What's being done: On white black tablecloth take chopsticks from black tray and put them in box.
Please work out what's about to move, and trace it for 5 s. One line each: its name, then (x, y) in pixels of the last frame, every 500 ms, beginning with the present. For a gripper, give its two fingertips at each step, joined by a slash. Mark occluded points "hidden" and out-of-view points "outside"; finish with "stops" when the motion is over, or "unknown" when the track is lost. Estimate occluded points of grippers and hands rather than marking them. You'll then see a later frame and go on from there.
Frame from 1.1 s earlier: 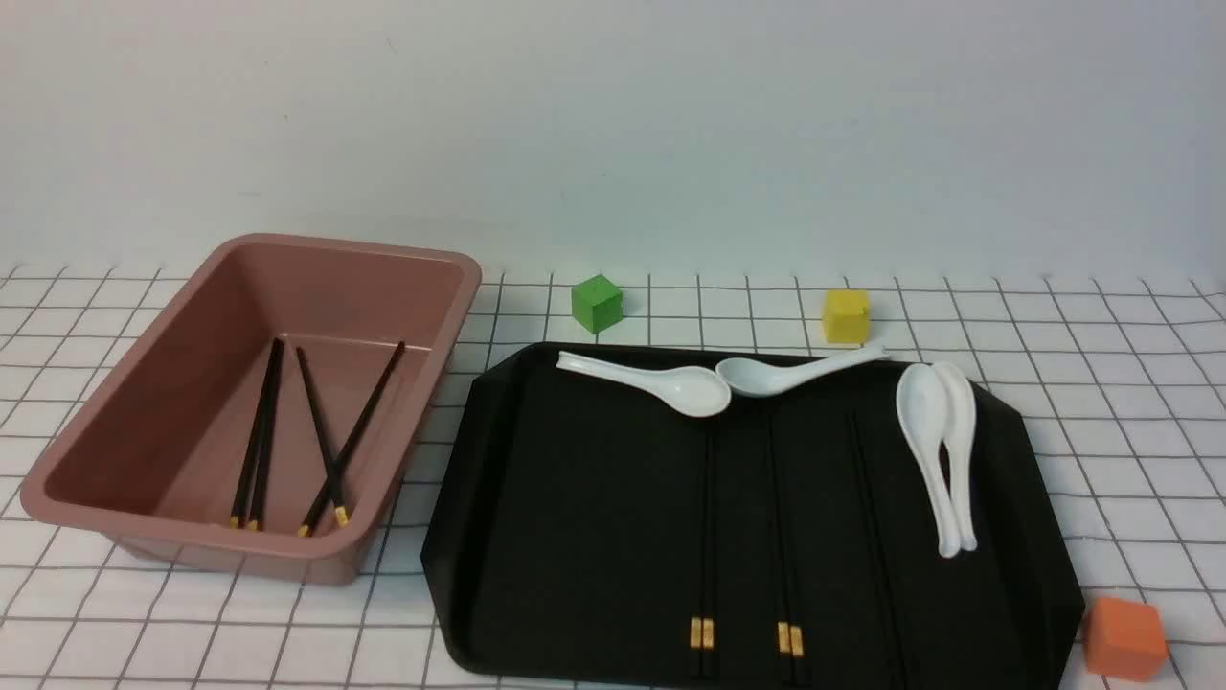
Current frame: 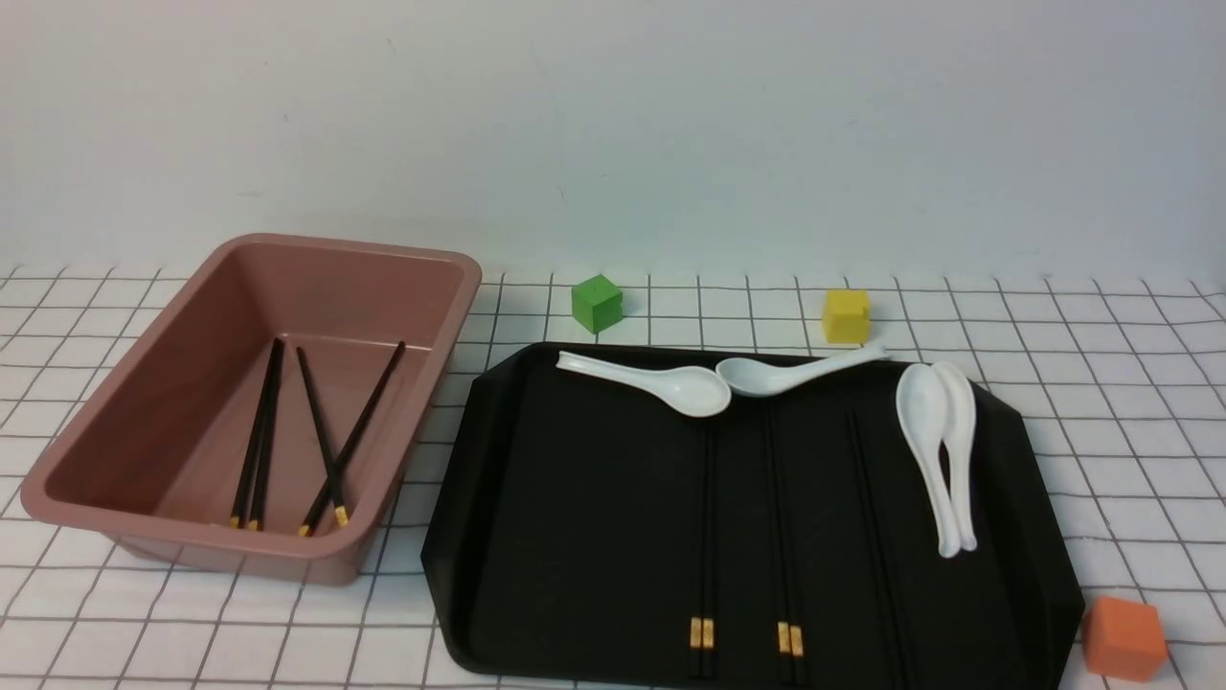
black chopstick with gold band: (701, 548) (701, 548) (701, 548) (701, 548) (701, 548) (701, 548) (701, 548) (703, 548) (710, 523) (664, 367) (430, 390)
black chopstick with gold band: (711, 548) (711, 548) (711, 548) (711, 548) (711, 548) (711, 548) (711, 548) (712, 548) (720, 523) (676, 367) (444, 391)
white soup spoon: (655, 383) (655, 383) (655, 383) (655, 383) (655, 383) (655, 383) (655, 383) hidden (651, 382) (627, 370) (629, 375)
robot's left gripper: outside outside outside outside outside (452, 675)/(452, 675) (649, 576)/(715, 576) (679, 600)/(741, 609) (702, 616)/(723, 618) (647, 356)/(674, 356) (245, 376)/(270, 373)

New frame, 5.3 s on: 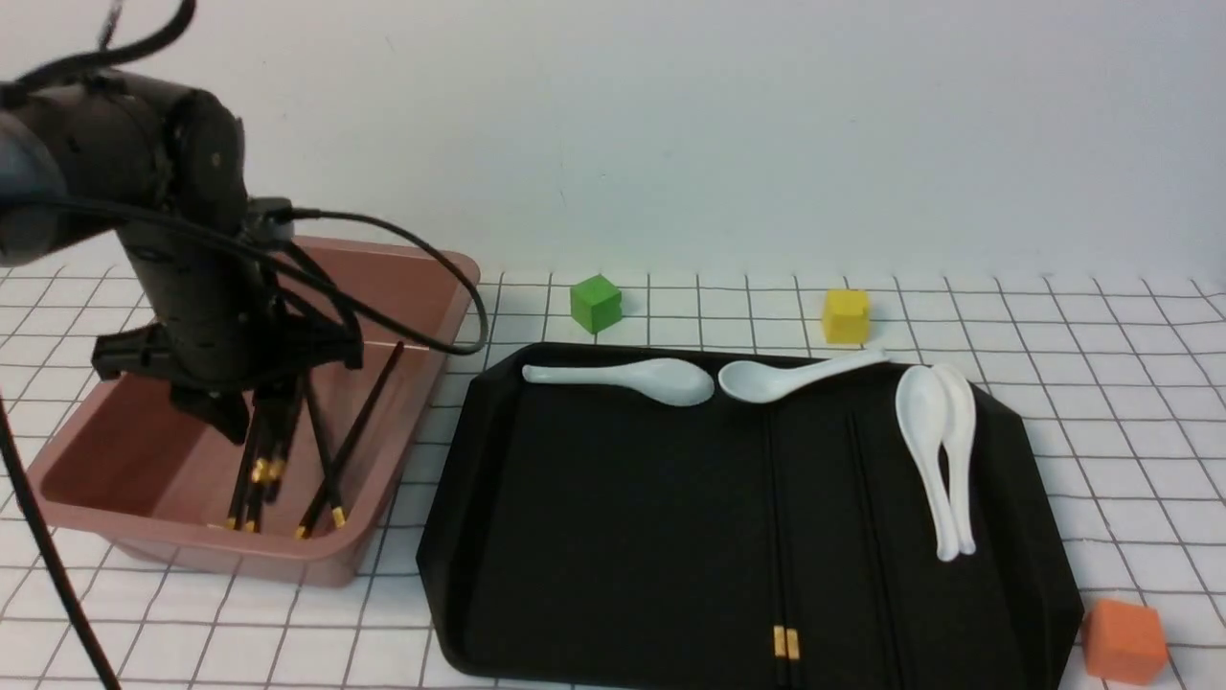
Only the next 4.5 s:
black chopstick with gold band: (274, 404) (242, 419) stops
black chopstick with gold band: (289, 406) (286, 433) stops
black chopstick with gold tip: (320, 435) (353, 424) stops
robot's left gripper: (246, 430)/(284, 428) (212, 366)/(212, 366) (146, 568)/(146, 568) (56, 606)/(56, 606) (57, 608)/(57, 608) (29, 688)/(30, 688) outside stops

